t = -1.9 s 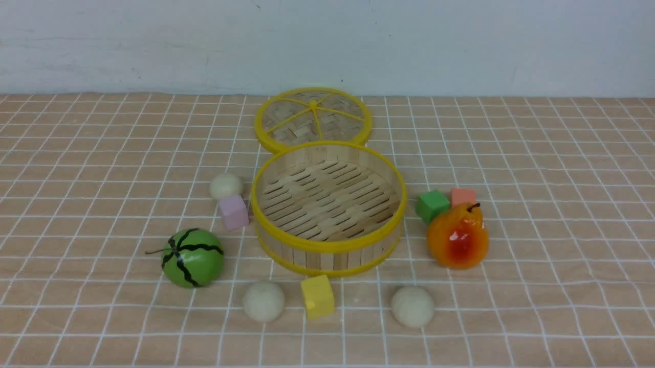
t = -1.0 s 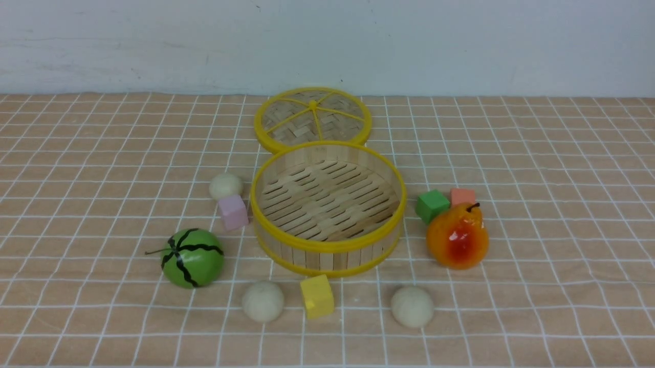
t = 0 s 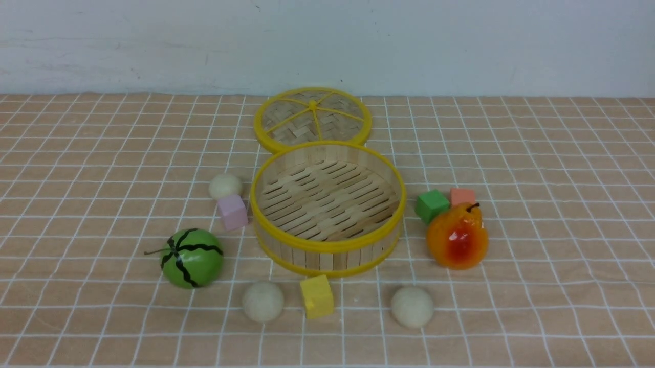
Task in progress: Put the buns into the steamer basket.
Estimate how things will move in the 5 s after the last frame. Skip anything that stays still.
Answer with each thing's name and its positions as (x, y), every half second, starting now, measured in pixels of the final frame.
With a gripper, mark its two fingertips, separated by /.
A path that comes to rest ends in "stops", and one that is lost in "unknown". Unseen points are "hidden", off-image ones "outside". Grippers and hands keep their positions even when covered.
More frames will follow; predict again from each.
white bun: (263, 302) (263, 302) (263, 302) (263, 302) (263, 302) (263, 302) (267, 292) (285, 228) (295, 194) (295, 203) (296, 212)
robot's left gripper: outside (2, 166)/(11, 160) (131, 207)/(138, 200) (245, 244)/(258, 243) (261, 277)/(280, 278) (267, 287)/(287, 287) (278, 289)/(280, 289) (288, 183)/(288, 183) (309, 201)/(310, 202) (294, 155)/(323, 159) (200, 100)/(226, 93)

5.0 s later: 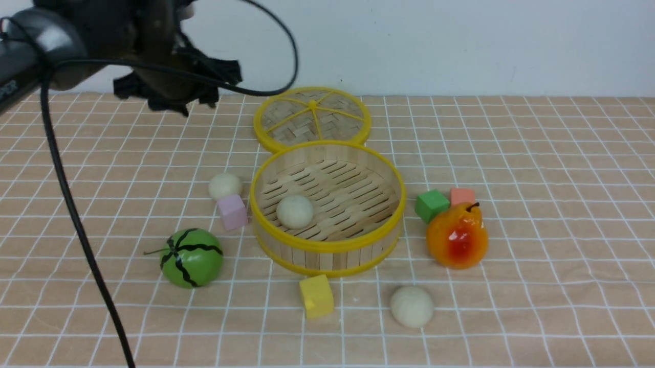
white bun: (225, 187) (225, 187) (225, 187) (223, 185) (279, 147) (301, 163) (308, 182) stops
robot's left gripper: (200, 100)/(226, 93) (218, 161)/(240, 155) (220, 175)/(241, 169) (229, 176)/(231, 175) (277, 107)/(277, 107) (311, 166)/(320, 164) (271, 91)/(315, 87) outside outside outside outside

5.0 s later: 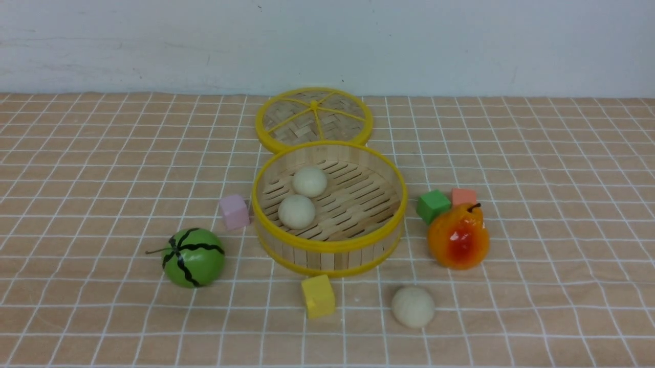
robot's right gripper: outside outside outside outside outside outside outside outside (491, 198)/(513, 195) (419, 269)/(440, 262) (400, 299)/(418, 290)

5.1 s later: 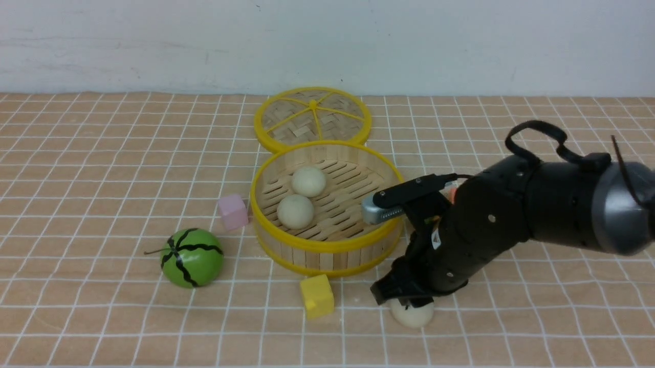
white bun: (412, 307) (413, 308) (377, 179) (358, 195) (339, 212) stops
robot's right gripper: (396, 300)/(414, 291) (405, 298)/(407, 297) (374, 164)/(375, 163) (336, 202)/(339, 200) (332, 144)/(372, 130) outside (604, 177)/(604, 177) (598, 210)/(598, 210) (616, 194)/(617, 193) outside outside

